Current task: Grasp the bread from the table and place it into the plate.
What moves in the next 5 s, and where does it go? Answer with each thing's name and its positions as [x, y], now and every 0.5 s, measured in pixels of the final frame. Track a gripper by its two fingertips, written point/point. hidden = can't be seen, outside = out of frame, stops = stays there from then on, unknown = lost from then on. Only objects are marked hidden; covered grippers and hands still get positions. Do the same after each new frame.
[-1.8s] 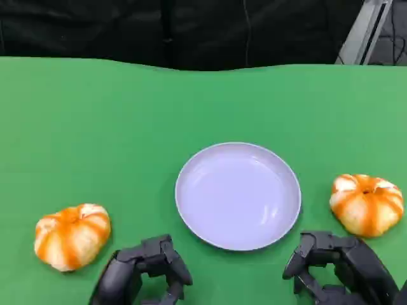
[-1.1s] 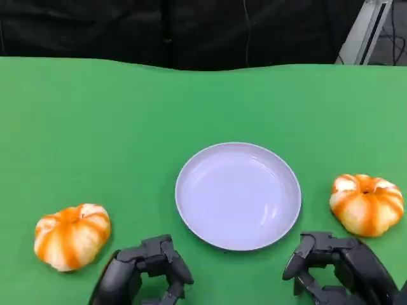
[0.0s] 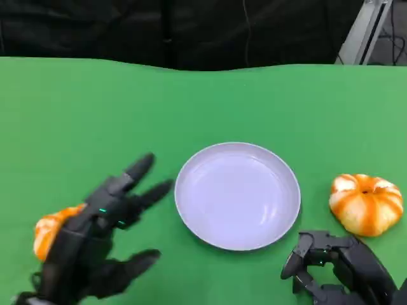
orange-striped round bread: [72, 237] [72, 237] [72, 237] [72, 236] [72, 236] [74, 236] [74, 237] [77, 237] [95, 224] [131, 201] [181, 185]
left gripper: [159, 254]/[153, 154] [134, 257]/[127, 171] [108, 261]/[102, 188] [99, 262]/[94, 198] [92, 262]/[89, 205] [92, 255]/[95, 205] [93, 254]/[97, 208] [98, 253]/[96, 216] [111, 251]/[111, 211] [145, 235]/[146, 191] [193, 219]/[196, 175]
right gripper: [296, 273]/[282, 278] [295, 273]/[281, 278] [294, 273]/[280, 278] [294, 273]/[280, 278] [294, 273]/[279, 279] [293, 273]/[278, 278] [293, 273]/[277, 278] [292, 273]/[276, 278] [291, 273]/[276, 278] stops

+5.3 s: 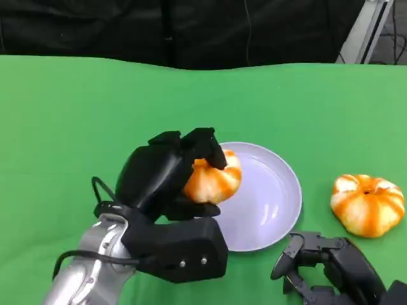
orange-striped round bread: [210, 177] [222, 181] [232, 189] [233, 193] [228, 197] stops
left gripper: [220, 211]/[224, 168] [229, 211]/[238, 174] [236, 214]/[248, 181] [237, 212]/[256, 178] [237, 205]/[260, 158] [243, 190]/[258, 141] [227, 191]/[238, 137] [191, 205]/[200, 144] [174, 237]/[180, 168] [172, 259]/[172, 197] [184, 263]/[198, 235]

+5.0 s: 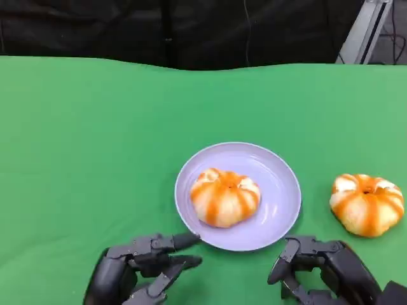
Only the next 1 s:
left gripper: [185, 264]/[200, 238] [177, 270]/[200, 273] [182, 267]/[197, 272]

